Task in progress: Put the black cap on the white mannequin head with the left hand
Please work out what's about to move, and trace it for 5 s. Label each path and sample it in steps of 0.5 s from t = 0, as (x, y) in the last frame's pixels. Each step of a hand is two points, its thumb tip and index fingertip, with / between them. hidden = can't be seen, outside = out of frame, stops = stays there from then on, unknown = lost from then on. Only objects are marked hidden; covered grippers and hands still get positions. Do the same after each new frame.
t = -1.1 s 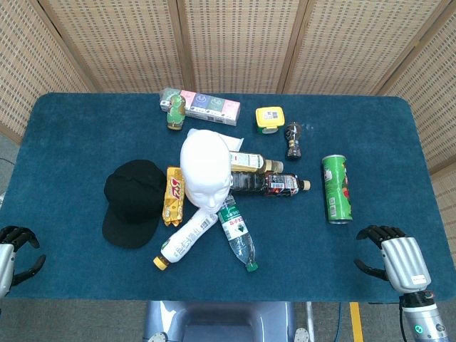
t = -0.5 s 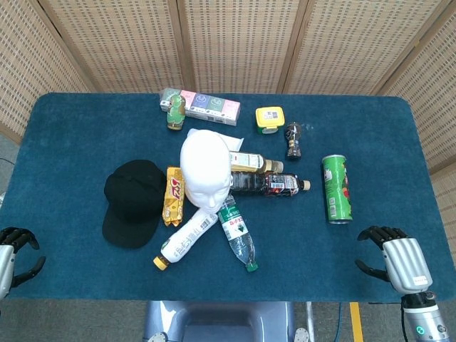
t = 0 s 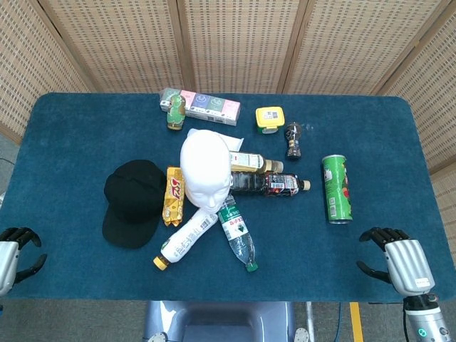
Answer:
black cap: (133, 203) (133, 203) (133, 203) (133, 204) (133, 204) (133, 203) (134, 193) (136, 173) (137, 157) (131, 146) (123, 133)
left hand: (46, 255)/(40, 245) (68, 251)/(64, 239) (95, 248)/(92, 234) (112, 243)/(110, 228) (113, 247)/(110, 232) (115, 248)/(114, 228) (120, 234)/(116, 215) (121, 210)/(114, 189) (120, 187)/(115, 166) (114, 168)/(105, 151) (108, 151)/(93, 136)
right hand: (357, 262)/(359, 240) (359, 263)/(362, 241) (361, 264)/(363, 242) (365, 265)/(369, 243) (368, 266)/(372, 244) (371, 267)/(374, 245) (374, 267)/(378, 246) (379, 268)/(384, 247) (386, 268)/(392, 246) (389, 267)/(396, 246) (389, 267)/(396, 246)

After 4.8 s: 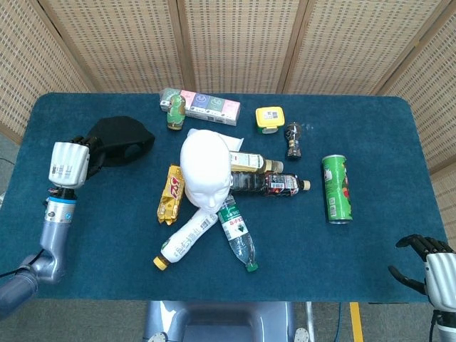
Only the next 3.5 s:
black cap: (118, 142) (130, 121) (155, 111) (193, 122) (202, 143) (204, 157) (206, 163) (205, 165)
left hand: (105, 155)/(88, 140) (113, 143)/(101, 129) (137, 140)/(131, 127) (179, 155)/(180, 147) (187, 178)/(191, 170) (194, 197)/(197, 189) (188, 201)/(192, 190) (186, 199)/(190, 190)
right hand: (388, 266)/(395, 246) (390, 267)/(397, 247) (392, 268)/(400, 248) (396, 269)/(405, 249) stops

